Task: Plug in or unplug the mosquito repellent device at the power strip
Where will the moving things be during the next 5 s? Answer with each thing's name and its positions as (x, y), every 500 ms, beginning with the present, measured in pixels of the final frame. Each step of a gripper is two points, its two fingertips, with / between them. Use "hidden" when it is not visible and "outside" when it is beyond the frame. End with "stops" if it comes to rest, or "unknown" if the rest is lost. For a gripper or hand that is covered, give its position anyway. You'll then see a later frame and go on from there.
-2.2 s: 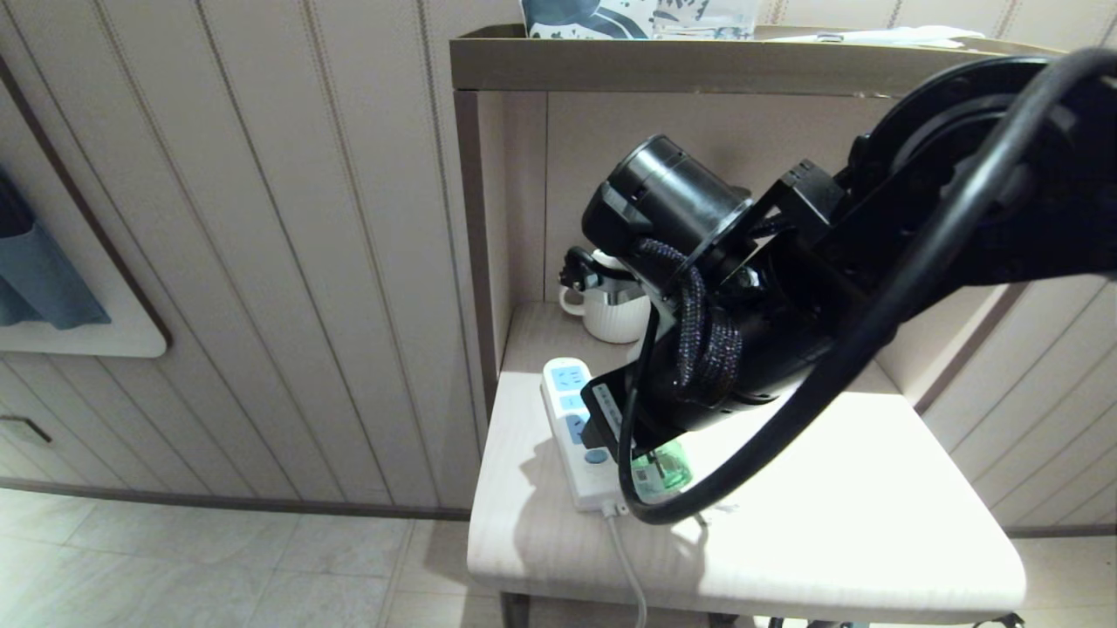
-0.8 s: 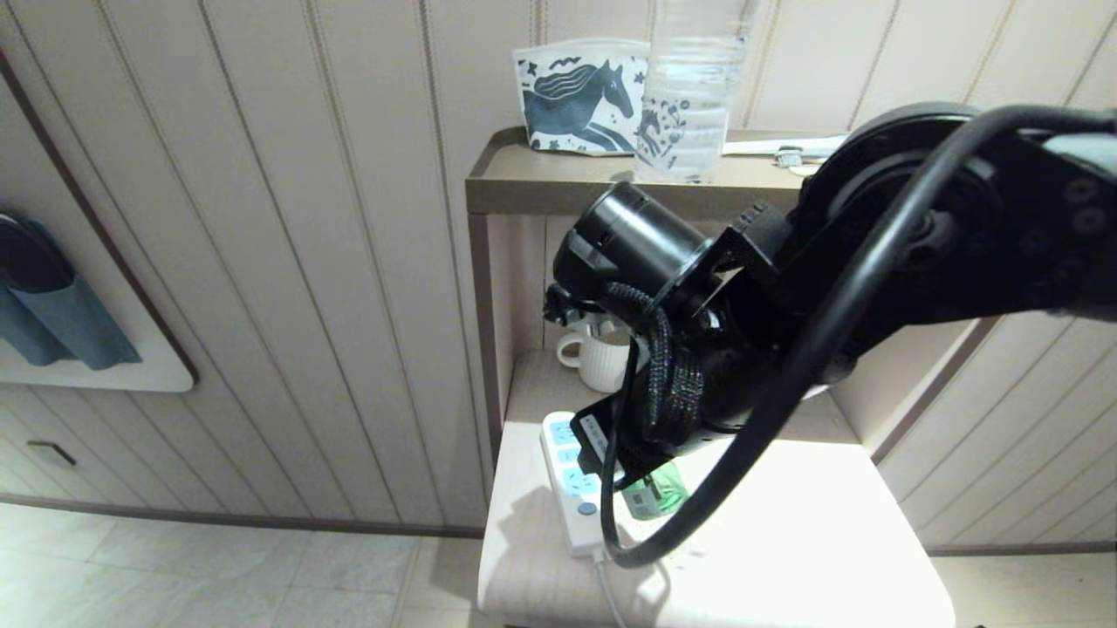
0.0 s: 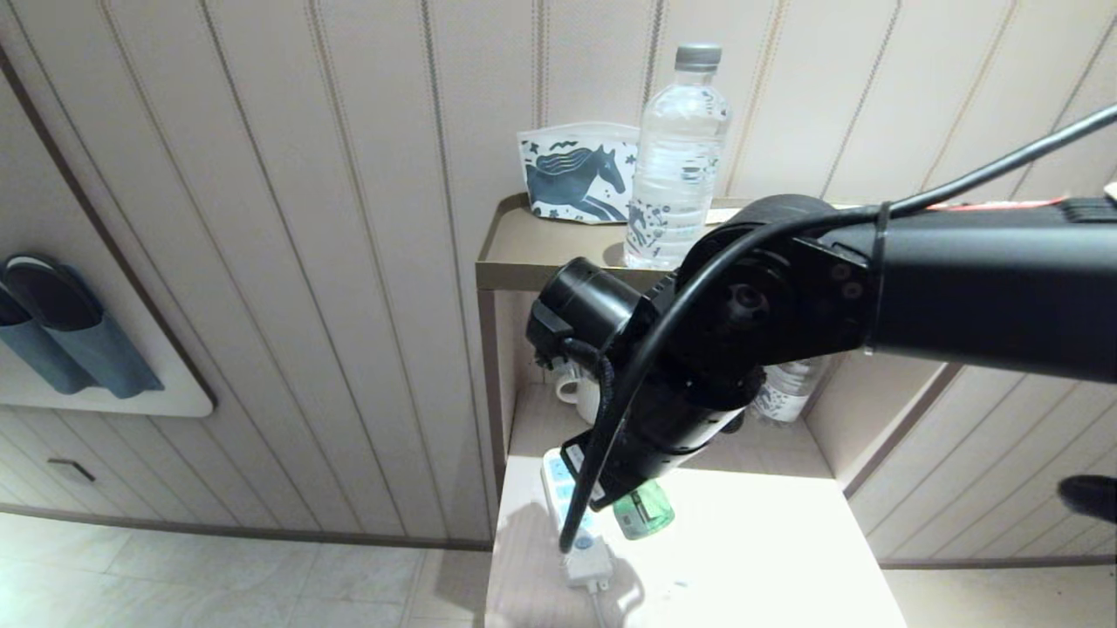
green mosquito repellent device: (639, 497) (639, 507) (628, 516) (616, 525) (623, 532) (628, 539) (611, 542) (586, 540) (570, 522) (570, 490) (571, 479)
robot's right gripper: (580, 502)/(628, 473) (584, 510)/(634, 486) (611, 539)/(663, 511) (574, 533)/(625, 509) (575, 539)/(625, 518) (586, 542)/(634, 520) (571, 561)/(620, 540) (539, 553)/(585, 535) (518, 522)/(562, 508) (535, 482)/(576, 471) (536, 475)/(577, 465)

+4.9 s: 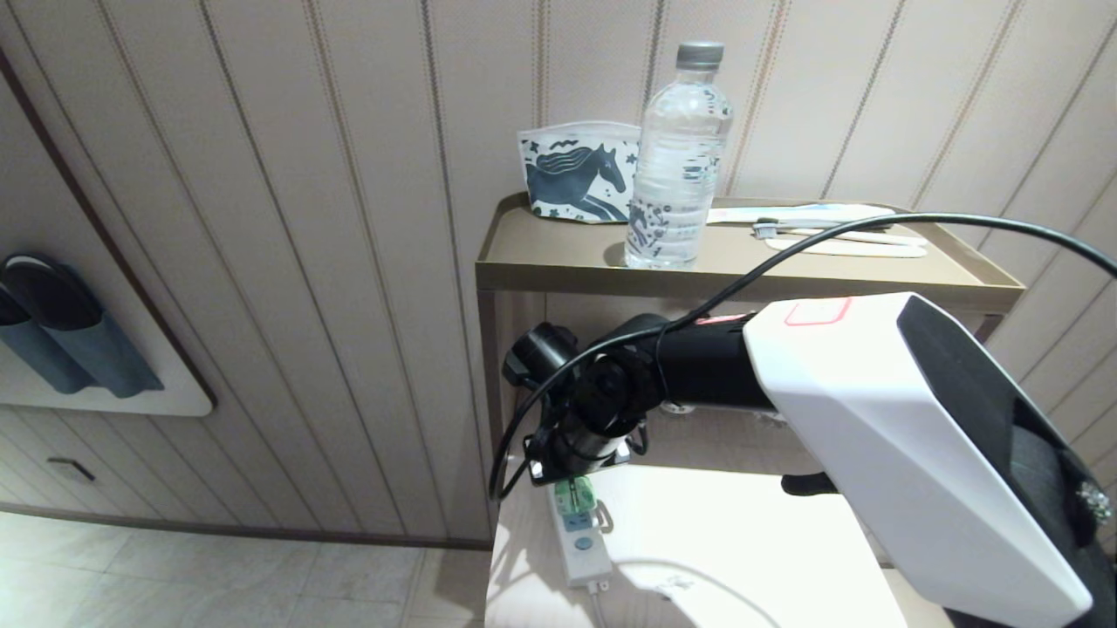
green mosquito repellent device: (572, 483) (571, 478) (572, 481) (574, 485) (572, 481) (563, 495) (556, 508) (565, 512) (578, 512) (583, 512) (581, 522)
robot's right gripper: (537, 480)/(578, 470) (537, 468)/(578, 458) (538, 475)/(578, 464) (539, 480)/(579, 469) (538, 478)/(577, 466) (520, 490)/(562, 476) (519, 507)/(560, 492) (528, 510)/(569, 496) (542, 511)/(583, 497) (547, 511)/(588, 498) (539, 521)/(581, 506)

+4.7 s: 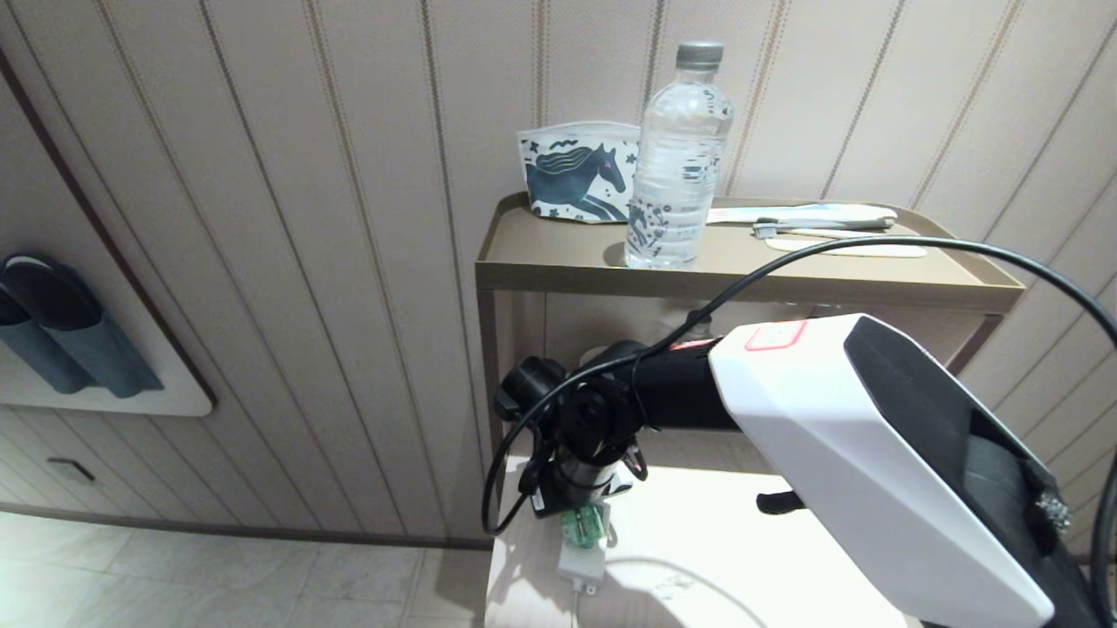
green mosquito repellent device: (581, 513) (581, 526) (586, 519) (591, 511) (603, 513) (620, 524) (635, 534) (630, 533) (625, 531) (621, 528) (612, 522)
robot's right gripper: (544, 512)/(585, 499) (544, 526)/(586, 511) (555, 531)/(597, 516) (565, 526)/(607, 512) (562, 509)/(608, 500) (572, 541)/(625, 543) (596, 536)/(651, 544) (595, 535)/(647, 543) (589, 536)/(639, 544) (587, 533)/(634, 541) (581, 520)/(625, 529)

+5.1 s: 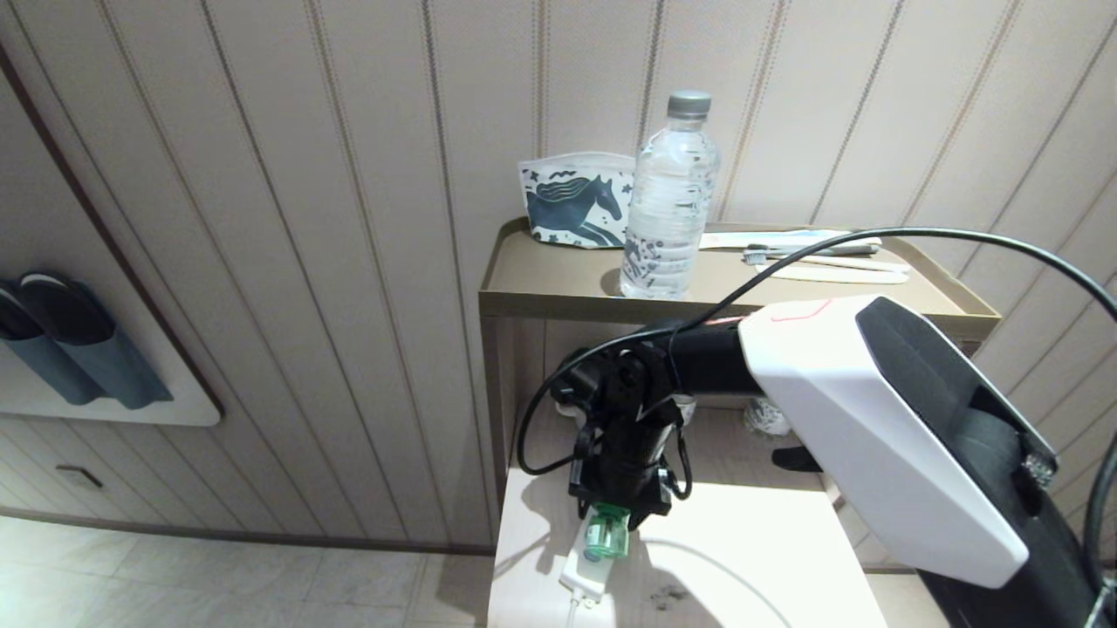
green mosquito repellent device: (609, 520) (607, 520) (609, 516) (609, 516) (608, 517) (612, 520) (619, 524) (632, 524) (649, 522) (654, 523) (659, 526)
white power strip: (602, 530) (602, 530) (602, 530) (602, 530) (602, 530) (607, 532) (614, 535) (627, 538) (644, 539) (651, 541) (654, 548)
robot's right gripper: (579, 520)/(623, 529) (578, 518)/(622, 529) (579, 514)/(622, 525) (580, 516)/(623, 527) (581, 520)/(624, 532) (581, 519)/(624, 532) (593, 522)/(636, 536) (601, 525)/(645, 540) (630, 527)/(673, 544) stops

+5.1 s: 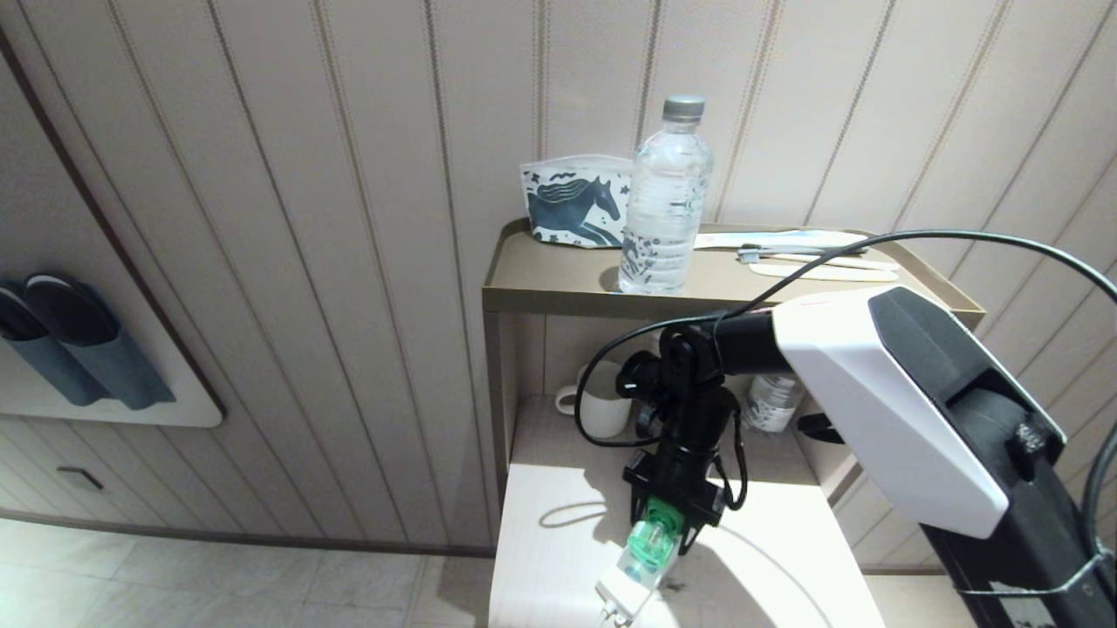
white power strip: (654, 549) (659, 551) (661, 548) (662, 545) (663, 543) (665, 539) (667, 532) stops
robot's right gripper: (643, 521)/(684, 546) (650, 525)/(692, 550) (653, 524)/(696, 548) (649, 512)/(691, 532) (653, 511)/(694, 533) (653, 514)/(695, 536) (661, 511)/(703, 526) (662, 516)/(704, 532) stops

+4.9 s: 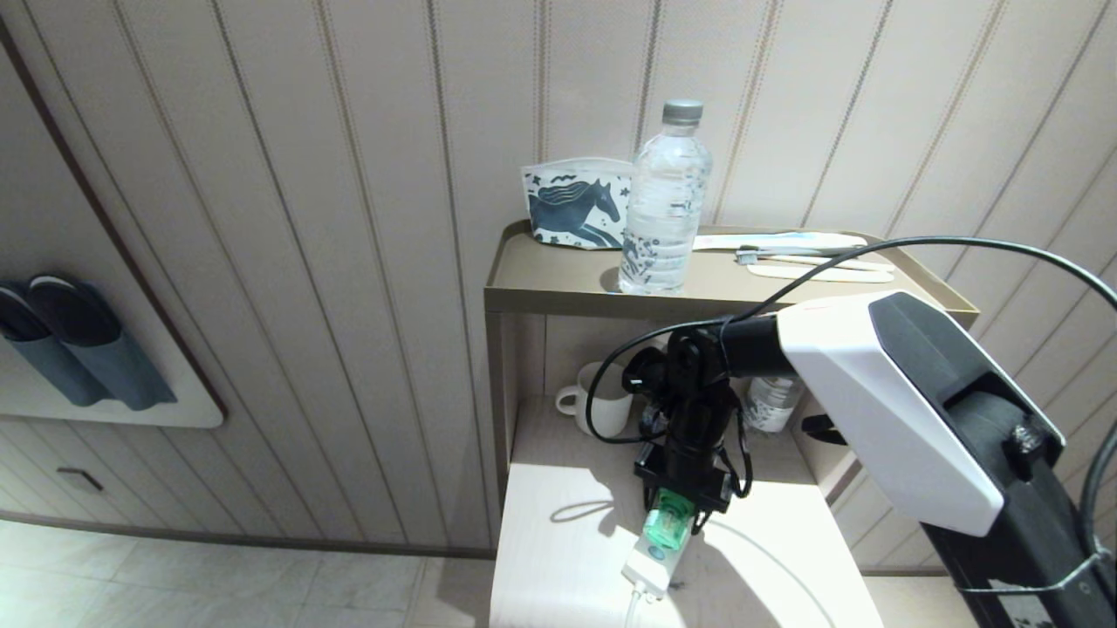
robot's right gripper: (662, 516)/(702, 537) (660, 514)/(700, 534) (660, 514)/(699, 534) (660, 515)/(700, 534) (660, 516)/(700, 534) (660, 516)/(700, 534) (658, 511)/(699, 529) (646, 508)/(686, 529) stops

